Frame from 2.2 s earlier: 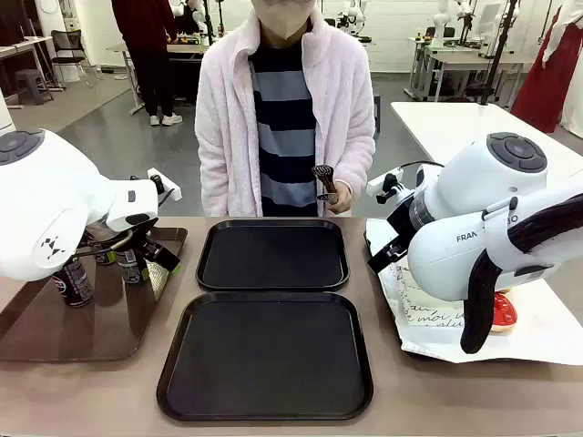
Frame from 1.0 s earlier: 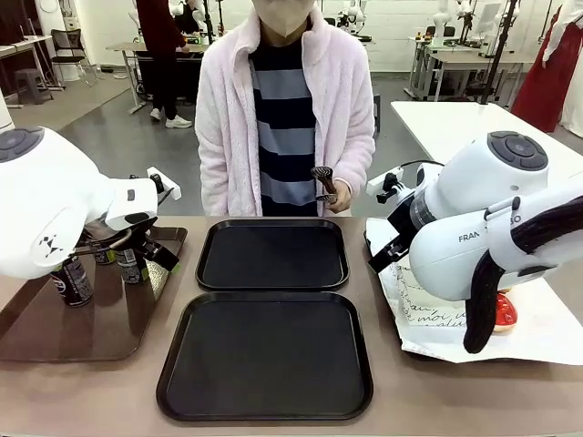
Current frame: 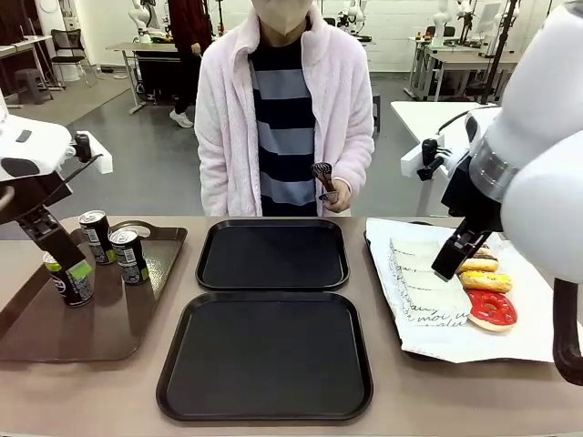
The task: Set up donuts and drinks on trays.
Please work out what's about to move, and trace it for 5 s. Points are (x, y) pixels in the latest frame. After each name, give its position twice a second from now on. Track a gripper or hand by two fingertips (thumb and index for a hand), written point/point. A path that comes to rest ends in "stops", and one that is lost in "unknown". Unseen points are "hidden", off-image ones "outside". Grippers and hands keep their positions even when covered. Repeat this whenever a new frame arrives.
chocolate donut with pink sprinkles: (466, 250) (466, 250) (466, 250) (466, 250) (466, 250) (466, 251) (465, 251) (461, 226) (450, 193) (410, 180) (333, 168)
white paper holder with script: (414, 250) (414, 250) (414, 250) (414, 250) (414, 250) (414, 250) (414, 250) (414, 250) (414, 250) (386, 243) (274, 220)
metal serving tongs: (328, 184) (326, 183) (326, 183) (349, 183) (380, 184) (428, 198) (489, 221) (468, 210) (433, 197) (400, 189) (351, 178)
human hand on the left: outside outside outside outside outside outside outside outside (344, 206)/(344, 218) (367, 222)/(363, 235) (260, 200)/(260, 217)
human hand on the right: (332, 186)/(326, 204) (332, 185)/(326, 203) (332, 184)/(326, 201) (359, 182)/(356, 199) (393, 179)/(395, 196) (435, 189)/(446, 203) (484, 208)/(505, 216) (459, 198)/(473, 209) (421, 187)/(429, 200) (390, 184)/(396, 198) (362, 177)/(362, 192)
robot's left gripper: (81, 274)/(55, 243) (43, 248)/(32, 253) outside outside outside outside outside (10, 213)/outside (56, 246)/(7, 251) (64, 263)/(16, 263) (62, 264)/(14, 264)
robot's right gripper: (476, 239)/(442, 275) (524, 235)/(495, 235) outside outside outside stops

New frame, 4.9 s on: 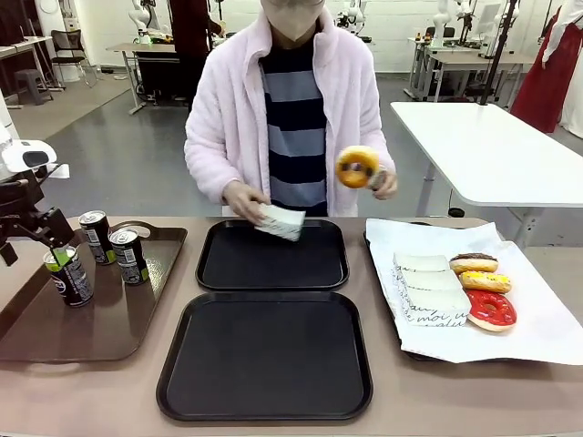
black and green soda can: (68, 276) (68, 276) (68, 276) (68, 276) (69, 277) (60, 276) (30, 251) (27, 245) (74, 270) (167, 322) (210, 343)
chocolate donut with pink sprinkles: (357, 167) (287, 186) (280, 233) (291, 291) (320, 363) stops
white paper holder with script: (279, 221) (271, 216) (279, 250) (290, 310) (320, 374) stops
metal serving tongs: (371, 177) (318, 186) (322, 188) (343, 182) (349, 183) (333, 187) (318, 185) (327, 185) (374, 198) (455, 226) (485, 234)
human hand on the left: (269, 202)/(264, 218) (253, 194)/(256, 212) (258, 227)/(260, 246) (265, 286)/(265, 308) (291, 344)/(284, 372) (241, 219)/(237, 226) (231, 199)/(228, 206) (230, 189)/(228, 197) (234, 187)/(232, 195) (239, 184)/(237, 192) (248, 185)/(246, 193)
human hand on the right: (377, 178)/(375, 193) (335, 180)/(335, 193) (334, 184)/(329, 196) (344, 185)/(334, 198) (340, 178)/(341, 193) (333, 184)/(329, 200) (320, 186)/(314, 201) (330, 185)/(330, 203) (373, 193)/(384, 210) (443, 215)/(464, 224) (472, 224)/(495, 229)
robot's left gripper: (61, 263)/(14, 263) (73, 265)/(26, 266) (87, 262)/(41, 264) (79, 267)/(66, 268) (72, 267)/(70, 267) (75, 263)/(48, 263) (38, 232)/(4, 231) (34, 231)/outside (98, 249)/(68, 248) (200, 318)/(172, 310) (232, 342)/(208, 330)

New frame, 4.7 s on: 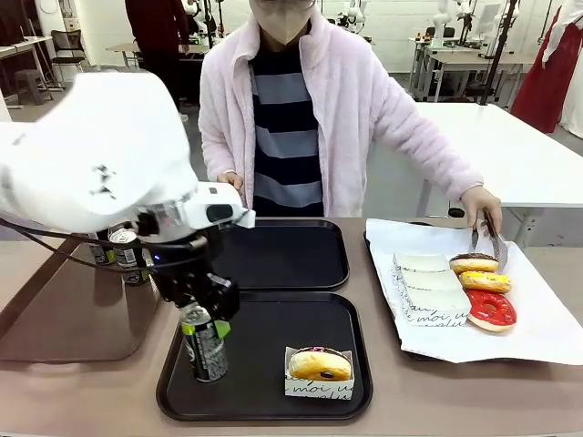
black and green soda can: (204, 343) (215, 343) (219, 340) (222, 335) stops
chocolate glazed donut: (474, 265) (471, 257) (447, 228) (418, 195) (394, 178) (340, 174) (286, 181) (267, 198) (277, 218) (300, 241) (314, 256)
white paper holder with script: (423, 269) (423, 269) (420, 268) (417, 267) (354, 233) (297, 216) (267, 209) (266, 213) (277, 227) (299, 249) (312, 264)
metal serving tongs: (487, 238) (484, 232) (450, 215) (410, 196) (390, 187) (355, 183) (322, 181) (320, 177) (345, 178) (362, 187) (359, 190)
human hand on the left: (240, 182)/(239, 190) (253, 187)/(251, 196) (312, 211)/(308, 221) (383, 240)/(375, 251) (335, 213)/(334, 232) (279, 197)/(280, 215) (250, 190)/(250, 207) (249, 192)/(249, 209) (258, 208)/(258, 226) (271, 225)/(272, 243) (265, 223)/(264, 237)
human hand on the right: (471, 224)/(496, 230) (472, 223)/(494, 228) (441, 207)/(457, 216) (401, 187)/(410, 201) (386, 184)/(388, 199) (358, 180)/(360, 195) (331, 176)/(332, 190) (327, 178)/(323, 192) (339, 182)/(335, 198) (346, 184)/(343, 200) (342, 184)/(339, 202)
robot's left gripper: (220, 332)/(194, 322) (233, 339)/(210, 327) (238, 329)/(216, 315) (241, 326)/(214, 306) (240, 324)/(207, 300) (216, 289)/(179, 264) (203, 277)/(164, 253) (170, 254)/(128, 241) (100, 211)/(50, 209) (101, 212)/(52, 210) (112, 219)/(64, 219)

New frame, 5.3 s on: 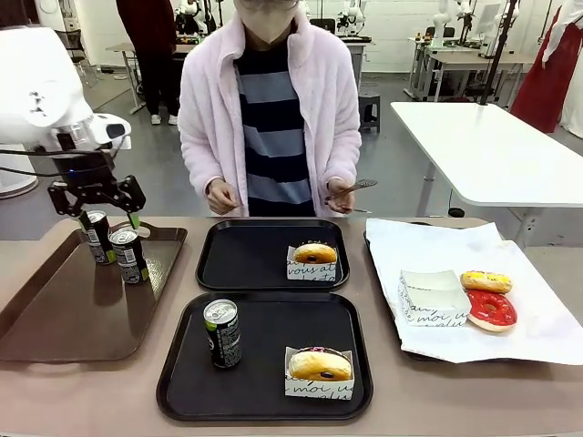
black and green soda can: (129, 256) (129, 256) (129, 256) (128, 257) (127, 258) (125, 231) (129, 220) (137, 220) (146, 219) (142, 230) (112, 241)
yellow glazed donut: (485, 282) (485, 282) (485, 282) (485, 282) (485, 282) (483, 282) (470, 258) (448, 217) (426, 177) (365, 170) (292, 175)
white paper holder with script: (430, 287) (430, 287) (430, 287) (430, 287) (430, 287) (430, 287) (429, 281) (427, 271) (425, 261) (312, 218) (256, 206)
metal serving tongs: (351, 197) (341, 195) (337, 194) (384, 198) (509, 230) (518, 247) (498, 239) (461, 216) (423, 192) (380, 182) (328, 179)
human hand on the left: (235, 201)/(233, 208) (225, 201)/(222, 207) (222, 200)/(220, 207) (228, 198)/(225, 206) (244, 192)/(242, 200) (256, 191)/(255, 200) (294, 203)/(292, 215) (349, 224)/(345, 241) (404, 244)/(398, 267) (294, 201)/(293, 221) (238, 186)/(237, 205)
human hand on the right: (334, 188)/(332, 206) (324, 188)/(322, 204) (323, 187)/(321, 204) (379, 187)/(392, 202) (503, 211)/(529, 221) (516, 227)/(540, 238) (498, 223)/(517, 235) (458, 206)/(470, 220) (418, 188)/(423, 204) (384, 179)/(387, 196) (339, 173)/(339, 188)
robot's left gripper: (135, 226)/(91, 229) (149, 236)/(106, 237) (145, 245)/(103, 244) (145, 253)/(107, 253) (142, 255)/(114, 255) (143, 242)/(117, 244) (132, 210)/(102, 212) (133, 215)/(104, 216) (164, 219)/(136, 218) (180, 229)/(155, 226) (110, 244)/(87, 236)

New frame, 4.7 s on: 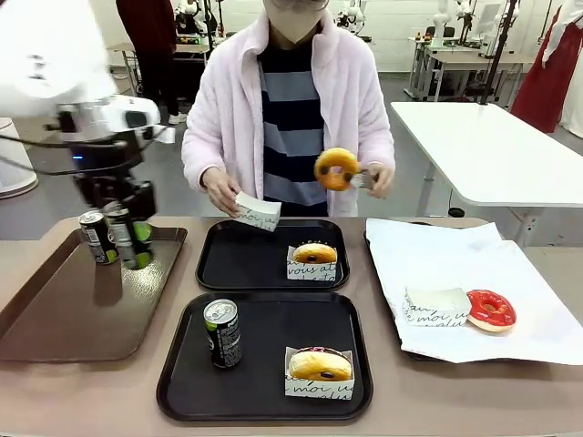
black and green soda can: (128, 235) (101, 245) (110, 243) (106, 244) (61, 253) (74, 253) (121, 246) (135, 245) (141, 244) (171, 230) (204, 225)
yellow glazed donut: (336, 169) (262, 179) (267, 196) (280, 228) (316, 305) (318, 310) stops
white paper holder with script: (256, 211) (256, 202) (267, 214) (284, 241) (318, 315) stops
metal serving tongs: (359, 179) (308, 178) (327, 173) (346, 170) (360, 174) (355, 181) (350, 196) (348, 196) (362, 194) (375, 188) (384, 187)
human hand on the left: (240, 191)/(238, 210) (237, 183)/(236, 201) (245, 197)/(245, 216) (259, 226)/(261, 246) (285, 281)/(286, 305) (255, 219)/(250, 232) (234, 178)/(230, 185) (232, 176)/(229, 184) (256, 174)/(254, 182) (366, 230)/(360, 242) (424, 309)/(417, 329)
human hand on the right: (366, 172)/(370, 191) (321, 173)/(319, 186) (335, 174)/(330, 189) (347, 174)/(341, 191) (350, 171)/(350, 187) (344, 178)/(345, 195) (339, 185)/(341, 203) (337, 183)/(338, 201) (349, 182)/(352, 200) (360, 180)/(365, 197) (366, 178)/(372, 195)
robot's left gripper: (145, 236)/(121, 229) (115, 246)/(92, 238) (138, 242)/(115, 234) (118, 246)/(95, 238) (72, 253)/(51, 242) (79, 256)/(58, 245) (143, 247)/(120, 239) (154, 246)/(130, 238) (153, 246)/(129, 239) (181, 234)/(158, 227) (216, 227)/(193, 222)

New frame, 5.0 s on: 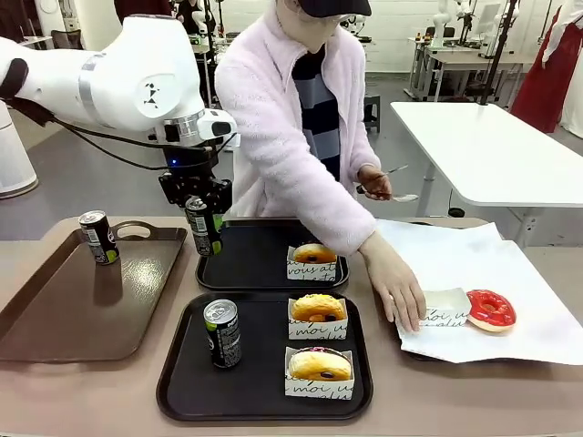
black and green soda can: (204, 225) (145, 233) (103, 238) (93, 238) (115, 237) (166, 230) (187, 228) (149, 244) (111, 261) (169, 250) (210, 244)
red glazed donut: (489, 310) (489, 310) (489, 311) (485, 304) (416, 243) (287, 150) (277, 174) (289, 199) (302, 224) (304, 229) (304, 229)
white paper holder with script: (438, 307) (335, 232) (269, 181) (264, 175) (267, 178) (275, 178) (278, 185) (291, 209) (304, 233) (307, 238) (307, 238)
metal serving tongs: (384, 187) (417, 206) (451, 233) (469, 255) (419, 218) (324, 151) (319, 158) (332, 157) (345, 156) (342, 156) (334, 154)
human hand on the left: (424, 309)/(417, 329) (317, 230)/(319, 246) (252, 176)/(258, 191) (249, 168)/(253, 184) (251, 169)/(255, 185) (256, 168)/(263, 182) (257, 170)/(263, 183) (259, 180)/(260, 190) (260, 189)/(256, 196) (235, 205)/(230, 212) outside
human hand on the right: (366, 178)/(372, 195) (397, 188)/(410, 205) (432, 211)/(449, 223) (455, 238)/(470, 244) (417, 209)/(426, 218) (344, 153)/(343, 164) (333, 157)/(332, 169) (337, 161)/(333, 174) (341, 165)/(335, 178) (335, 167)/(328, 180) (328, 167)/(322, 180)
robot's left gripper: (216, 227)/(193, 222) (187, 231)/(166, 226) (101, 239)/(82, 232) (104, 239)/(84, 232) (117, 243)/(98, 236) (177, 233)/(157, 225) (212, 226)/(191, 219) (193, 237)/(173, 230) (105, 270)/(91, 257) (212, 246)/(194, 237) (238, 242)/(220, 234)

